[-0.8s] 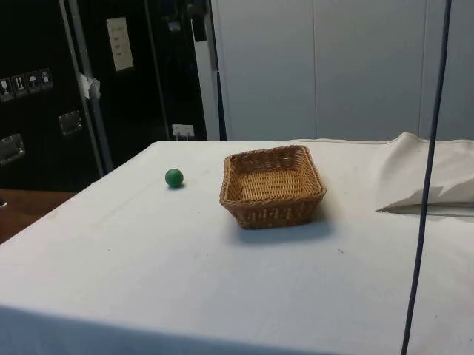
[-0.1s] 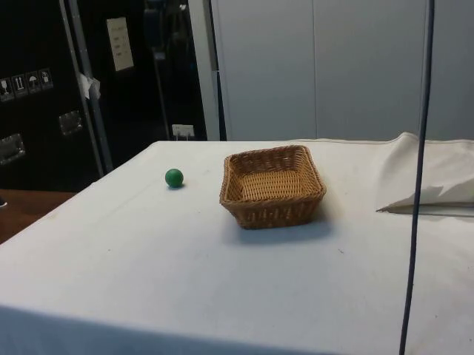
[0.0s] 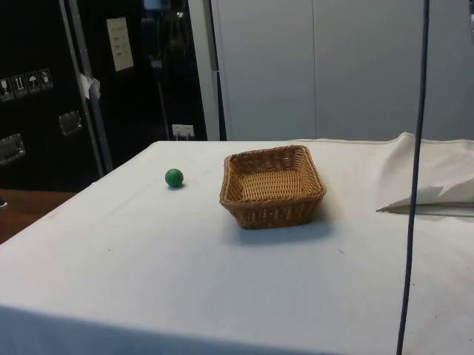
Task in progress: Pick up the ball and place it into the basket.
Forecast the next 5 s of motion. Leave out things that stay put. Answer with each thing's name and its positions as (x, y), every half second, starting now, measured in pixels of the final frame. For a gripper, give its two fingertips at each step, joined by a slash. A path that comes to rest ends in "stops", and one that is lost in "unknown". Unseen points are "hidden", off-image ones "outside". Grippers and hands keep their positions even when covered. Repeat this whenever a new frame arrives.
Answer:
green ball: (174, 177) (174, 177) (174, 177) (174, 177) (174, 177) (174, 177) (176, 177) (178, 168) (180, 155) (185, 139) (196, 122)
black two-finger gripper: (158, 77)/(182, 71) (157, 102)/(181, 94) (158, 126)/(182, 116) (169, 141)/(191, 131) (171, 157)/(191, 145) (168, 174)/(187, 161) (169, 181)/(183, 171) (171, 173)/(182, 166) (172, 160)/(183, 153) (177, 144)/(188, 137) (187, 126)/(199, 121)

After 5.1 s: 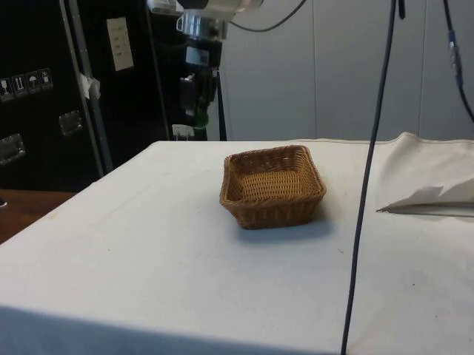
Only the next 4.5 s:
green ball: (199, 119) (213, 121) (232, 125) (242, 140) (253, 162) (257, 179) (249, 190) stops
black two-finger gripper: (190, 124)/(202, 118) (205, 126)/(216, 119) (224, 131)/(234, 122) (235, 147)/(245, 137) (247, 170)/(255, 159) (250, 187)/(258, 176) (247, 191)/(260, 172) (241, 180)/(256, 162) (232, 155)/(246, 141) (211, 135)/(226, 123)

